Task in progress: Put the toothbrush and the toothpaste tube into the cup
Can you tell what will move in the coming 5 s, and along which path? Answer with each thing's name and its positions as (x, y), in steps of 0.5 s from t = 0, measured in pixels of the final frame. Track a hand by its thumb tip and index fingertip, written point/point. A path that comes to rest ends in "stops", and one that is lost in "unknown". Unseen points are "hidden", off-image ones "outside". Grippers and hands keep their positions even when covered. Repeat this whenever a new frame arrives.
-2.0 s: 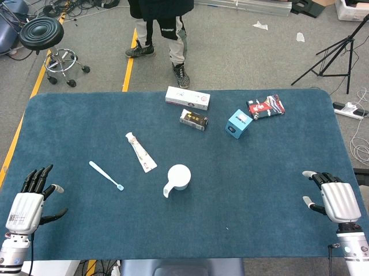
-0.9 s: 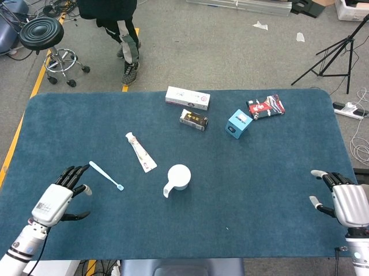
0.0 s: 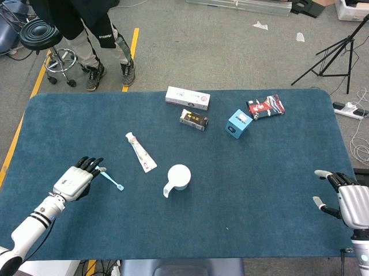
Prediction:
left robot hand: (89, 185)/(105, 170) (86, 182)/(100, 164) (86, 181)/(100, 164) (86, 179)/(100, 163) (86, 180)/(100, 164) (81, 181)/(94, 165) (82, 183)/(93, 168) (86, 182)/(95, 167) (94, 189)/(97, 174) (101, 190)/(99, 176) (102, 185)/(101, 177)

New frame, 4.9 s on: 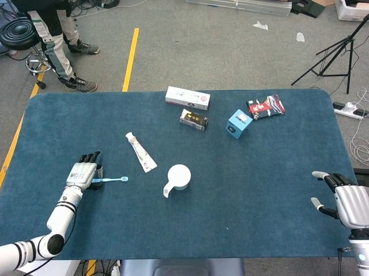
left robot hand: (101, 185)/(101, 177) (104, 186)/(104, 178) (106, 184)/(104, 177) (105, 184)/(104, 177) (104, 184)/(103, 178) (104, 184)/(102, 178) (104, 184)/(102, 179) (104, 184)/(102, 178) (105, 183)/(103, 178) (107, 183)/(104, 177) (110, 183)/(108, 177)

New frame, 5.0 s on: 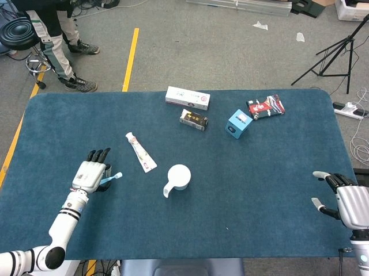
light blue toothbrush: (107, 180) (114, 174) (130, 173) (145, 172) (163, 172) (174, 172) (183, 172) (187, 173) stops
left robot hand: (110, 183)/(108, 177) (119, 175)/(116, 170) (135, 175)/(133, 169) (150, 174)/(147, 168) (168, 175)/(165, 168) (179, 174)/(176, 168) (188, 174)/(185, 168) (191, 177)/(188, 170) (186, 179)/(188, 158) (165, 171)/(174, 146) (137, 158)/(145, 138)
right robot hand: (313, 198)/(313, 173) (316, 198)/(317, 172) (319, 197)/(321, 171) (319, 198)/(321, 172) (319, 198)/(321, 172) (320, 199)/(321, 172) (320, 199)/(322, 172) (321, 199)/(322, 172) (320, 199)/(321, 173) (317, 199)/(319, 173) (317, 199)/(318, 173)

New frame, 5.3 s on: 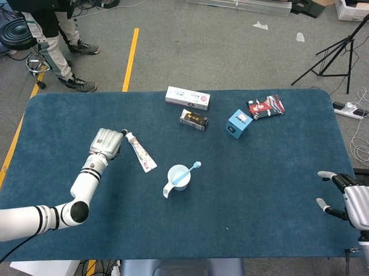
left robot hand: (119, 151)/(127, 132) (128, 158)/(137, 140) (136, 158)/(145, 141) (137, 158)/(146, 142) (131, 159)/(139, 143) (122, 159)/(129, 145) (126, 148)/(132, 134) (126, 155)/(127, 138) (127, 156)/(126, 141) (127, 157)/(124, 145) (125, 158)/(122, 148)

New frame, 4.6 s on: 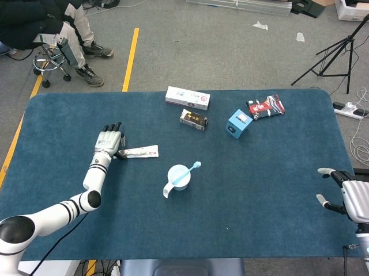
white toothpaste tube: (137, 153) (137, 153) (136, 152) (131, 154) (115, 158) (100, 168) (91, 179) (90, 185) stops
left robot hand: (126, 158)/(123, 145) (125, 159)/(121, 148) (124, 159)/(120, 149) (120, 160)/(116, 151) (103, 163)/(98, 155) (88, 174)/(82, 166) (78, 186)/(73, 178) (77, 193)/(74, 177) (87, 190)/(85, 168) (93, 188)/(90, 168) (94, 190)/(91, 171)
right robot hand: (317, 195)/(318, 170) (317, 195)/(318, 170) (317, 195)/(318, 170) (317, 195)/(318, 170) (314, 196)/(314, 171) stops

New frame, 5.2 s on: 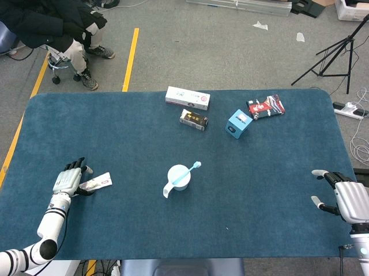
white toothpaste tube: (90, 185) (90, 185) (90, 185) (90, 186) (88, 185) (81, 185) (78, 185) (90, 184) (115, 183) (142, 180) (159, 174)
left robot hand: (94, 192)/(92, 172) (93, 192)/(91, 175) (93, 192)/(90, 177) (93, 193)/(88, 181) (90, 191)/(86, 180) (85, 190)/(79, 181) (83, 191)/(77, 181) (95, 191)/(89, 180) (119, 190)/(115, 177) (146, 187)/(142, 173) (163, 181)/(159, 167)

